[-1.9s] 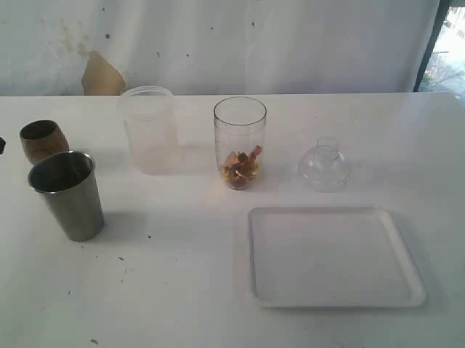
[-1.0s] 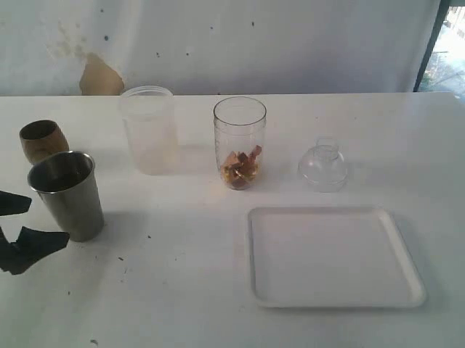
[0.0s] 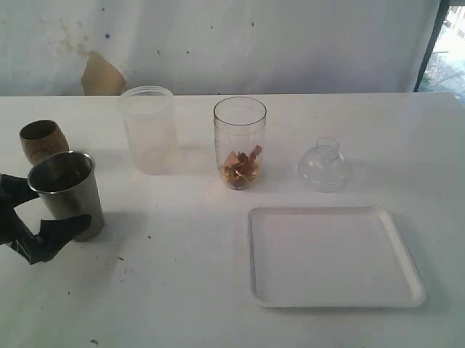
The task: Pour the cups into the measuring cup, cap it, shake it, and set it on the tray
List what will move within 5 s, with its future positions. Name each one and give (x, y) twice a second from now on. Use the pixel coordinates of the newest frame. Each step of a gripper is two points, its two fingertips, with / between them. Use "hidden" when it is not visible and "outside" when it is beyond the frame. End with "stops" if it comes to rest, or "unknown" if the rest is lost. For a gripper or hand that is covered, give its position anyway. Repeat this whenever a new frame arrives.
steel cup: (68, 194) (68, 194) (65, 189) (65, 189) (66, 188) (67, 186) (68, 186) (69, 183) (83, 178) (100, 161) (126, 97)
robot's left gripper: (58, 186)/(91, 221) (58, 191)/(92, 227) (63, 180)/(95, 213) (66, 180)/(96, 214) (78, 170)/(107, 203) (80, 168)/(110, 201) (80, 167)/(110, 200) (82, 169)/(108, 198) (92, 176)/(111, 199) (109, 150)/(130, 173) (135, 74)/(156, 94)

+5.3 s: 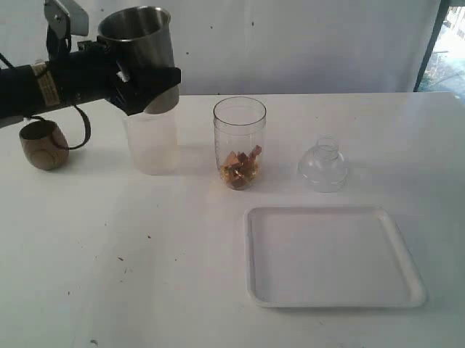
steel cup: (142, 59) (158, 36) (168, 25) (192, 36) (208, 46) (212, 43) (215, 46) (217, 49) (220, 53) (221, 56) (221, 57)
robot's left gripper: (156, 48)/(181, 71) (167, 33)/(193, 53) (177, 19)/(203, 39) (205, 27)/(229, 51) (208, 37)/(231, 65) (213, 32)/(232, 66) (215, 31)/(234, 67) (223, 40)/(240, 75) (226, 42)/(238, 81) (226, 42)/(235, 83) (224, 37)/(232, 79)

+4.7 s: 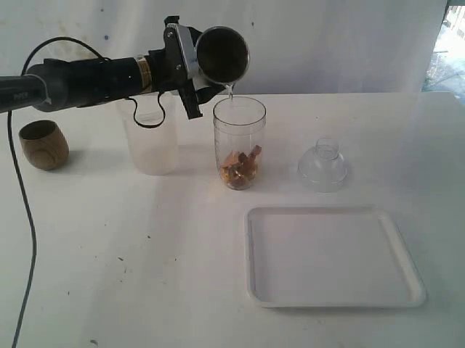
steel cup: (221, 56) (221, 57) (221, 59) (220, 60) (219, 55) (219, 51) (217, 41) (197, 34) (149, 20) (91, 24) (62, 87)
robot's left gripper: (224, 40)/(233, 81) (224, 37)/(231, 79) (223, 37)/(229, 79) (222, 35)/(226, 77) (220, 28)/(225, 70) (219, 22)/(224, 65) (220, 24)/(231, 65) (197, 32)/(221, 47) (165, 1)/(188, 16) (86, 15)/(116, 29) (63, 84)/(98, 96)

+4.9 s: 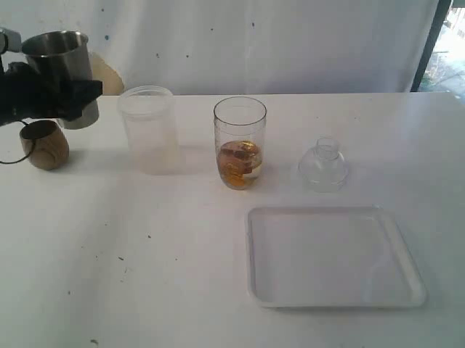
steel cup: (64, 78) (55, 122) (72, 133) (80, 154) (78, 153) stops
robot's left gripper: (69, 77)/(102, 89) (59, 119)/(94, 131) (76, 128)/(107, 140) (83, 147)/(114, 160) (79, 145)/(110, 157) (72, 143)/(116, 159) (65, 158)/(110, 172) (51, 166)/(100, 182) (7, 105)/(70, 126) outside outside

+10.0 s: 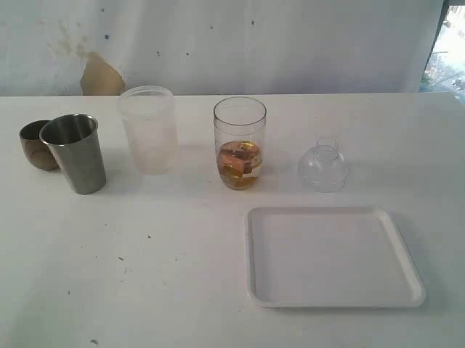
clear domed lid: (323, 166) (323, 166) (323, 166) (323, 166) (323, 166) (321, 164) (319, 150) (311, 126) (284, 112) (256, 99) (240, 91)
robot's right gripper: outside outside (439, 108)/outside (325, 121)/(366, 119) (319, 149)/(356, 144) (308, 156)/(338, 148) (312, 156)/(333, 150) (320, 95)/(344, 89) (238, 55)/(264, 51) (235, 82)/(260, 76) (229, 80)/(254, 75)

